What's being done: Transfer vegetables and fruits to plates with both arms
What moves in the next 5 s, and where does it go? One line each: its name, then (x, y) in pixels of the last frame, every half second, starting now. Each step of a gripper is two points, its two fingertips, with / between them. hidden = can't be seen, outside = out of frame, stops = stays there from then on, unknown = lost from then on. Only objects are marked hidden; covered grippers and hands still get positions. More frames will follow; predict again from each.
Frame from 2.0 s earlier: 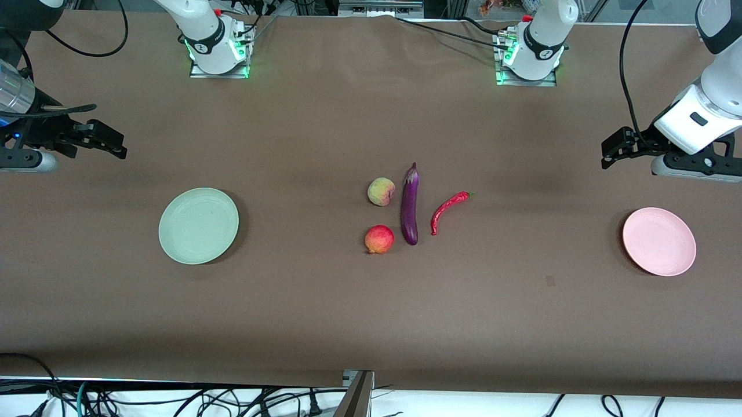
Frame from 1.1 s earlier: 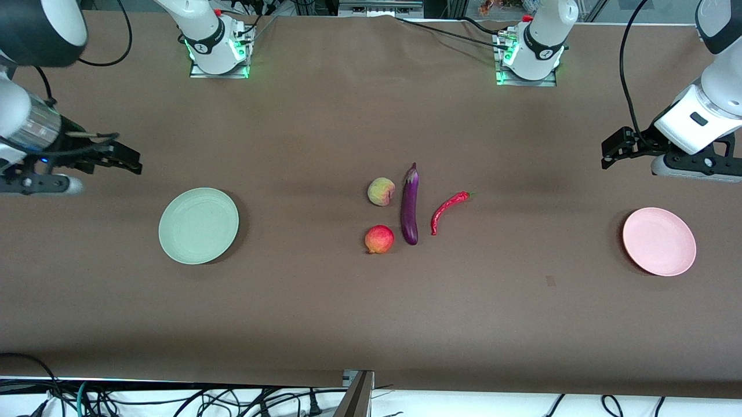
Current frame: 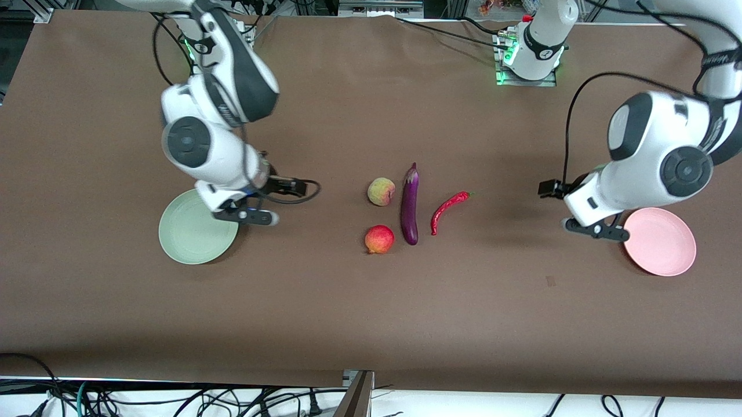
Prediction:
yellow-pink peach: (381, 191) (381, 191) (381, 191) (381, 191) (381, 191) (364, 196) (315, 202) (253, 207) (191, 213) hidden hidden
red chili pepper: (448, 210) (448, 210) (448, 210) (448, 210) (448, 210) (451, 214) (506, 225) (587, 238) (668, 251) (662, 245) (655, 238)
robot's left gripper: (542, 194)/(578, 202) (486, 202)/(516, 216) (465, 196)/(491, 212) (457, 193)/(482, 209) (446, 191)/(469, 211) (452, 198)/(462, 208) (472, 202)/(478, 207) (571, 220)/(580, 225) (662, 229)/(671, 233) (658, 233)/(667, 236) (650, 227)/(680, 241)
robot's right gripper: (264, 190)/(299, 194) (342, 184)/(372, 194) (363, 182)/(391, 192) (362, 185)/(390, 194) (364, 189)/(391, 197) (361, 193)/(381, 200) (294, 192)/(319, 197) (190, 199)/(216, 198) (176, 214)/(199, 212) (169, 218)/(199, 217) (195, 227)/(228, 225)

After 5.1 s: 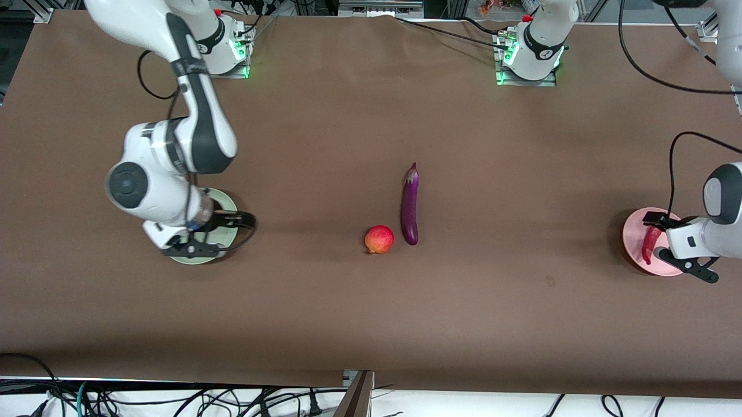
red pomegranate: (379, 240) (379, 240) (379, 240) (376, 240) (361, 244) (337, 245) (289, 236) (241, 227) (206, 220) stops
purple eggplant: (409, 205) (409, 205) (409, 205) (409, 205) (409, 205) (409, 205) (407, 206) (405, 207) (425, 207) (505, 207) (584, 207)
robot's left gripper: (647, 222)/(680, 239) (624, 200)/(657, 221) (584, 203)/(623, 218) (541, 183)/(581, 195) (503, 173)/(541, 188) (455, 183)/(488, 200) (405, 190)/(431, 208) (393, 196)/(416, 215) (400, 204)/(410, 213) (444, 196)/(455, 203) (556, 187)/(568, 197)
robot's right gripper: (216, 225)/(249, 226) (300, 233)/(332, 241) (346, 238)/(375, 249) (361, 233)/(387, 245) (365, 234)/(386, 244) (320, 241)/(344, 250) (229, 232)/(256, 234) (187, 213)/(213, 214) (189, 220)/(217, 222) (177, 229)/(210, 229) (136, 197)/(174, 198)

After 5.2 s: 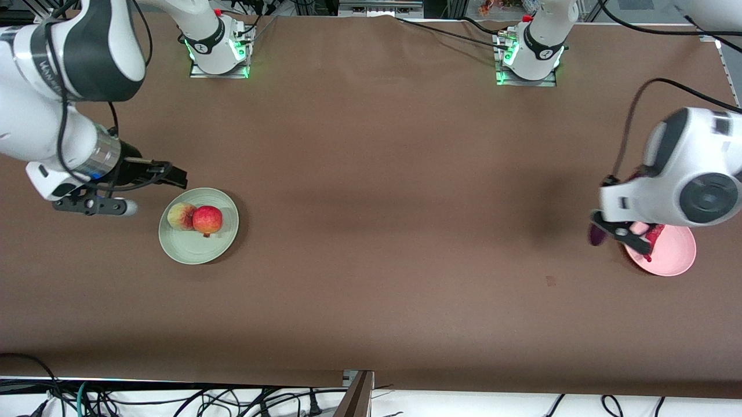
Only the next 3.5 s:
purple eggplant: (616, 207) (640, 220) (659, 231) (667, 235) stops
robot's left gripper: (613, 195)/(625, 203) (642, 214)/(653, 221) (656, 224)/(664, 233) (659, 224)/(677, 242) (658, 222)/(685, 247) (638, 208)/(674, 229) (590, 193)/(635, 206) (609, 182)/(656, 184)
robot's right gripper: (143, 182)/(183, 185) (110, 159)/(152, 160) (80, 145)/(124, 145) (69, 145)/(116, 145) stops

